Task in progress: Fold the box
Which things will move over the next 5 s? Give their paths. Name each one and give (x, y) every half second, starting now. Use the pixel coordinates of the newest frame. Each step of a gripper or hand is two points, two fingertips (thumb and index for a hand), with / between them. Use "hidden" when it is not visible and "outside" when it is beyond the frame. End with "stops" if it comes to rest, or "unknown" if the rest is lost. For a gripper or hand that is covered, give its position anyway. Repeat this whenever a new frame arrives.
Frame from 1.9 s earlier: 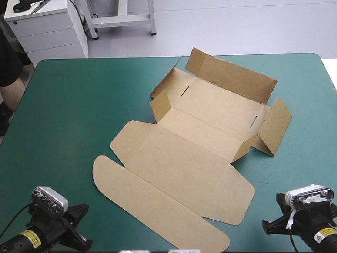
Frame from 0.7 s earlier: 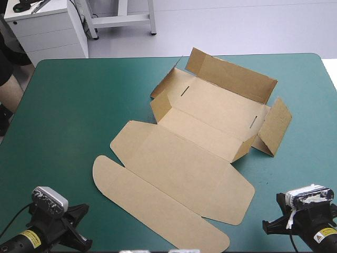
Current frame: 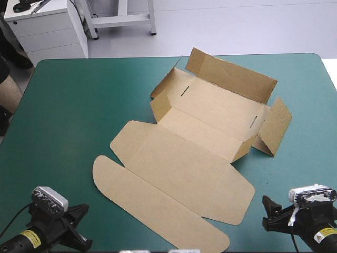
brown cardboard box: (193, 150) (193, 150) (193, 150) (193, 150) (193, 150) (187, 151) (190, 144) (196, 130) (198, 130) (196, 147) (194, 163)
left gripper: (86, 204)/(88, 207) (86, 204)/(88, 207) (86, 204)/(88, 207) (86, 204)/(88, 207) (86, 204)/(88, 207) (86, 204)/(88, 207) (83, 195)/(86, 197) (75, 183)/(78, 186) (70, 178)/(73, 180) stops
right gripper: (263, 198)/(265, 196) (256, 199)/(258, 194) (254, 169)/(256, 165) (246, 141)/(253, 139) (232, 140)/(245, 146) (235, 141)/(239, 143) (235, 122)/(236, 124) (236, 94)/(237, 97) (228, 86)/(229, 88) (211, 96)/(212, 97) (195, 107)/(195, 105)

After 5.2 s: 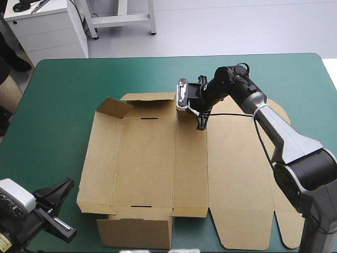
left gripper: (71, 179)/(74, 181) (71, 179)/(74, 182) (71, 180)/(74, 183) (71, 180)/(74, 183) (76, 171)/(79, 174) (84, 158)/(85, 161) (93, 139)/(94, 143) (103, 120)/(102, 125) (71, 104)/(71, 108) (52, 104)/(53, 109) (67, 119)/(67, 123)
right gripper: (187, 112)/(187, 110) (196, 103)/(198, 98) (205, 94)/(208, 87) (214, 86)/(220, 76) (258, 95)/(262, 88) (287, 115)/(290, 111) (294, 151)/(297, 147) (301, 186)/(304, 183) (302, 194)/(305, 191) stops

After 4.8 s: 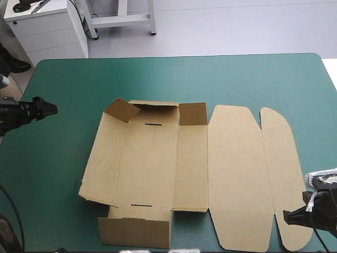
brown cardboard box: (197, 173) (197, 173) (197, 173) (197, 173) (197, 173) (197, 173) (191, 167) (188, 159) (194, 159) (204, 165) (211, 168)
left gripper: (56, 106)/(57, 112) (84, 138)/(81, 141) (105, 158)/(93, 159) (114, 173)/(96, 173) (113, 176)/(97, 177) (108, 177)/(104, 178) (104, 157)/(101, 159) (104, 138)/(102, 140) (122, 114)/(121, 113) (149, 104)/(148, 102) (168, 98)/(168, 95)
right gripper: (302, 194)/(305, 191) (302, 194)/(305, 191) (300, 194)/(303, 191) (299, 194)/(301, 191) (299, 194)/(301, 191) (299, 194)/(301, 191) (302, 190)/(304, 187) (306, 185)/(308, 183) stops

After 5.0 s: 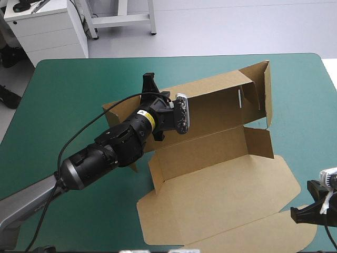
brown cardboard box: (211, 168) (208, 173) (197, 182) stops
left gripper: (168, 98)/(168, 94) (168, 108)/(168, 105) (165, 130)/(164, 127) (164, 131)/(163, 128) (162, 131)/(161, 128) (164, 130)/(163, 127) (168, 130)/(167, 127) stops
right gripper: (307, 183)/(310, 180) (307, 183)/(310, 180) (307, 183)/(310, 180) (307, 182)/(310, 179) (305, 183)/(308, 180) (303, 183)/(306, 180) (300, 170)/(303, 167) (281, 114)/(284, 110) (253, 65)/(255, 60) (240, 58)/(241, 54) (232, 73)/(234, 70)

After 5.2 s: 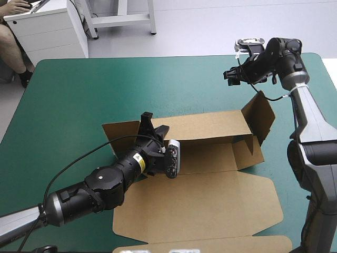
brown cardboard box: (197, 181) (197, 182) (197, 183) (196, 184) (192, 184) (190, 182) (190, 181) (190, 180) (191, 179) (193, 177) (197, 175)
left gripper: (168, 129)/(167, 126) (168, 129)/(167, 126) (168, 129)/(167, 126) (167, 128)/(166, 125) (166, 124)/(165, 121) (164, 123)/(163, 119) stops
right gripper: (229, 79)/(231, 75) (239, 91)/(241, 88) (249, 104)/(250, 101) (256, 115)/(258, 112) (254, 121)/(256, 118) (250, 126)/(251, 123) (247, 151)/(249, 148) (238, 161)/(239, 158) (232, 156)/(232, 153) (225, 148)/(226, 145) (223, 142)/(224, 139)

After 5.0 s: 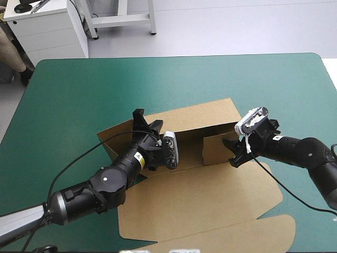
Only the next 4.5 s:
left gripper: (163, 123)/(162, 120) (161, 123)/(160, 120) (161, 123)/(160, 120) (161, 123)/(160, 120) (162, 124)/(161, 120) (166, 125)/(165, 122) (173, 125)/(172, 122) (171, 122)/(169, 119) stops
right gripper: (223, 142)/(224, 139) (225, 138)/(226, 134) (226, 136)/(227, 132) (225, 145)/(226, 142) (226, 147)/(227, 144) (237, 101)/(240, 99) (251, 70)/(253, 66) (248, 79)/(250, 75) (249, 98)/(251, 94) (250, 117)/(251, 114)
human hand: outside outside (14, 1)/(21, 1) (17, 1)/(25, 2) (19, 1)/(28, 3) (19, 1)/(28, 4) (19, 1)/(28, 4) (19, 1)/(28, 4) outside outside

